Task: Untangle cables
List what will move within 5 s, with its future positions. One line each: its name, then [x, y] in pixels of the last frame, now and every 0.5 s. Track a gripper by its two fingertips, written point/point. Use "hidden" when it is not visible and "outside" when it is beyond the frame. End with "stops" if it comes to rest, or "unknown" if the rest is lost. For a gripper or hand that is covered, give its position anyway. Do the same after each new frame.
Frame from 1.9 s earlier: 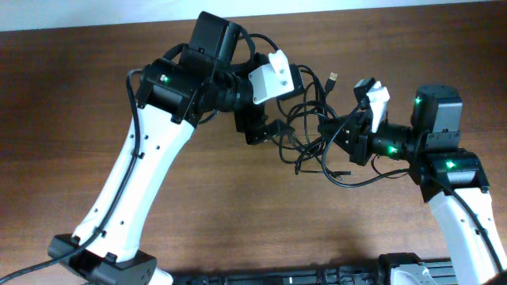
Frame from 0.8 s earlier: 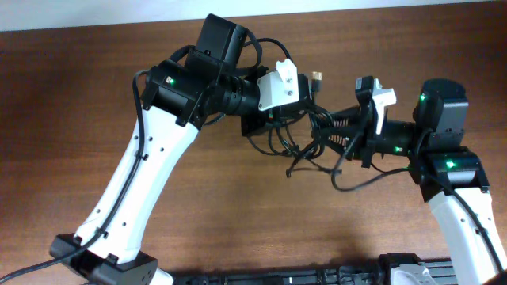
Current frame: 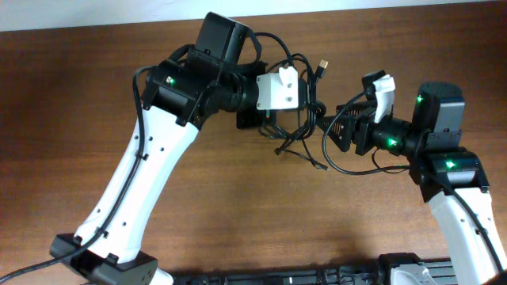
black cable with gold USB plug: [301, 100] [311, 106] [329, 121] [339, 130] [338, 128] [320, 108] [312, 93] [316, 95] [328, 109] [328, 113] [325, 115]
thin black cable with small plugs: [293, 116] [303, 120] [321, 139] [331, 148] [329, 149] [310, 130] [300, 113] [304, 115] [316, 130] [316, 133] [313, 133]
short black cable: [296, 109] [307, 115] [325, 133] [336, 142] [335, 142] [316, 123] [306, 106] [310, 107] [322, 122] [322, 126] [319, 126]
robot's left gripper: [292, 106]/[292, 106] [288, 99]/[288, 99] [311, 116]/[311, 116] [337, 136]/[337, 136] [334, 137]/[334, 137] [304, 96]/[304, 96] [301, 80]/[301, 80] [303, 81]/[303, 81] [323, 96]/[323, 96] [319, 95]/[319, 95] [312, 104]/[312, 104]
robot's right gripper: [321, 120]/[338, 110] [343, 106]/[360, 101] [339, 103]/[351, 90] [338, 100]/[350, 85] [332, 97]/[342, 87] [332, 98]/[342, 90] [339, 112]/[350, 87] [339, 130]/[348, 97] [344, 112]/[345, 111] [353, 95]/[354, 94] [392, 75]/[392, 75]

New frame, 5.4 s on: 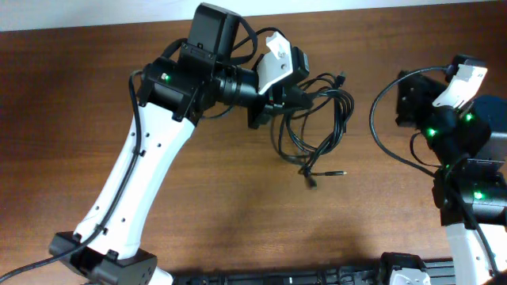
black cable with gold USB plug: [323, 116] [327, 90] [335, 80] [335, 79] [328, 97] [323, 110] [318, 122] [314, 133] [314, 133] [314, 125] [309, 123]
thin black cable with small plugs: [311, 133] [313, 110] [320, 101] [320, 103] [315, 122] [311, 134] [309, 144] [306, 154] [307, 150] [304, 141] [295, 138]
short black cable: [317, 127] [321, 102] [328, 93] [329, 92] [323, 110] [318, 122] [313, 132] [309, 142] [311, 142] [309, 135] [303, 132]
robot's left gripper: [311, 103]/[311, 103] [315, 68]/[315, 68] [319, 63]/[319, 63] [320, 62]/[320, 62] [291, 47]/[314, 64] [294, 83]/[305, 113] [286, 88]/[289, 131] [283, 75]/[287, 122] [283, 78]/[287, 124] [286, 102]/[286, 102] [285, 101]/[285, 101]
robot's right gripper: [400, 74]/[411, 75] [353, 97]/[366, 91] [345, 108]/[355, 98] [348, 106]/[348, 105] [345, 111]/[345, 111] [342, 116]/[342, 116] [338, 130]/[338, 129] [337, 134]/[337, 133] [338, 136]/[338, 135] [337, 134]/[337, 133] [333, 137]/[337, 103]

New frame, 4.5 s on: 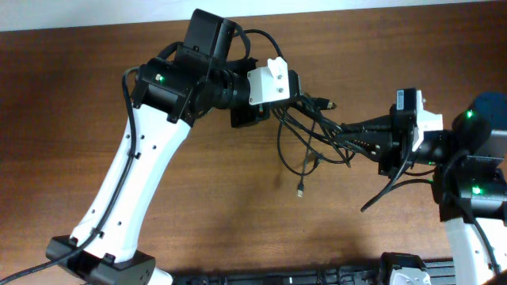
black cable with gold USB plug: [314, 125] [309, 123] [308, 106] [307, 89] [307, 86] [309, 87] [304, 81] [294, 71] [277, 61] [334, 72] [338, 83]
thin black cable with small plugs: [304, 141] [295, 138] [296, 126] [298, 115] [293, 112] [298, 112] [298, 111] [292, 107] [261, 110] [280, 131] [294, 143]
short black cable: [309, 135] [303, 132] [303, 118] [303, 105] [300, 100] [303, 100] [302, 99] [295, 98] [264, 97] [294, 118] [308, 134]
robot's left gripper: [286, 102]/[286, 102] [285, 101]/[285, 101] [298, 85]/[299, 86] [283, 58]/[283, 58] [278, 59]/[278, 59] [286, 66]/[286, 66] [267, 56]/[268, 57] [253, 48]/[254, 48] [251, 45]/[252, 45] [301, 60]/[302, 61] [308, 71]/[308, 72]
robot's right gripper: [337, 134]/[337, 133] [333, 137]/[337, 103] [335, 119]/[336, 117] [335, 120]/[336, 116] [333, 125]/[339, 102] [338, 105]/[340, 102] [339, 104]/[339, 104] [337, 113]/[337, 112] [333, 117]/[354, 98] [338, 121]/[362, 99] [394, 103]/[437, 116]

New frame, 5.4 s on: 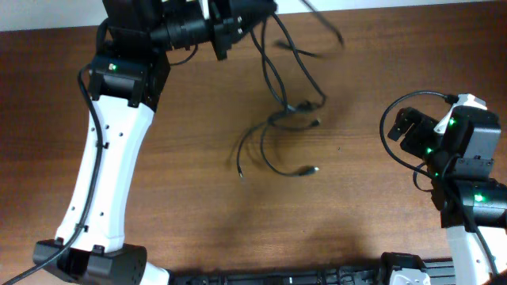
black cable with gold USB plug: [297, 51] [273, 33] [275, 88] [276, 120] stops
thin black cable with small plugs: [271, 115] [260, 95] [266, 119] [269, 133] stops
short black cable: [284, 115] [268, 92] [268, 113] [268, 125] stops
robot's left gripper: [273, 5]/[273, 6] outside [246, 2]/[262, 11] [206, 71]/[244, 82] [174, 68]/[218, 75] [154, 68]/[200, 71] stops
robot's right gripper: [401, 113]/[441, 133] [394, 114]/[433, 132] [392, 114]/[432, 132] [383, 115]/[421, 131] [346, 122]/[375, 137] [292, 130]/[319, 138] [295, 127]/[319, 133] [297, 133]/[315, 138] [301, 134]/[301, 134] [299, 134]/[302, 134] [303, 132]/[307, 133]

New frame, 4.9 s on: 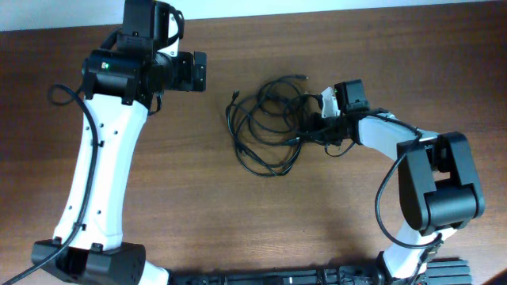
black cable with gold USB plug: [275, 121] [277, 120] [279, 119] [280, 119] [280, 119] [280, 119] [285, 121] [323, 105] [359, 86] [364, 85] [368, 83]
thin black cable with small plugs: [268, 134] [270, 133] [272, 133] [273, 133] [273, 133] [273, 133] [277, 135] [307, 133] [333, 132] [335, 135] [337, 138]
short black cable: [267, 126] [269, 125] [270, 125] [271, 125] [271, 125] [271, 125] [276, 127] [302, 123] [326, 118] [330, 120] [333, 122]
robot's left gripper: [154, 68]/[200, 71] [154, 68]/[200, 71] [154, 68]/[200, 71] [154, 68]/[200, 71] [154, 68]/[200, 71] [154, 68]/[200, 71] [154, 68]/[200, 71] [154, 68]/[200, 71] [154, 68]/[200, 71] [154, 68]/[200, 71] [197, 73]/[236, 82]
robot's right gripper: [300, 133]/[304, 134] [309, 130]/[313, 131] [307, 130]/[313, 132] [319, 125]/[325, 128] [313, 126]/[317, 127] [312, 126]/[315, 127] [310, 126]/[310, 126] [349, 76]/[349, 76] [401, 30]/[401, 30] [425, 11]/[425, 11] [425, 10]/[425, 10]

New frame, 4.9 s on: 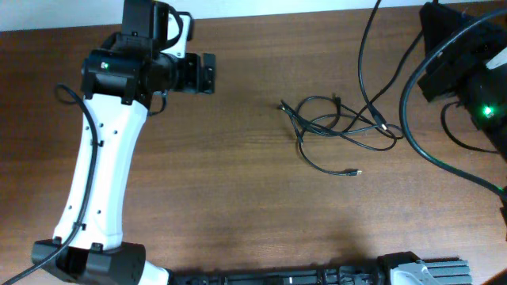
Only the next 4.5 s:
black cable with gold USB plug: [368, 83] [368, 83] [369, 82] [373, 77] [378, 72] [372, 64] [389, 69] [422, 88] [472, 197] [437, 168]
thin black cable with small plugs: [337, 138] [337, 138] [338, 138] [342, 137] [345, 136] [337, 136] [328, 147] stops
short black cable: [333, 122] [333, 122] [336, 122] [342, 122] [347, 122] [337, 120] [326, 127] stops
robot's left gripper: [173, 70]/[216, 74] [285, 96]/[306, 126] [337, 101]/[345, 141] [344, 90]/[358, 124] [348, 97]/[367, 125] [284, 90]/[314, 111] [234, 85]/[266, 98] [241, 90]/[272, 104] [247, 92]/[278, 106] [248, 93]/[279, 107]
robot's right gripper: [424, 11]/[425, 11] [428, 6]/[428, 6] [431, 2]/[431, 2] outside outside outside outside outside outside outside

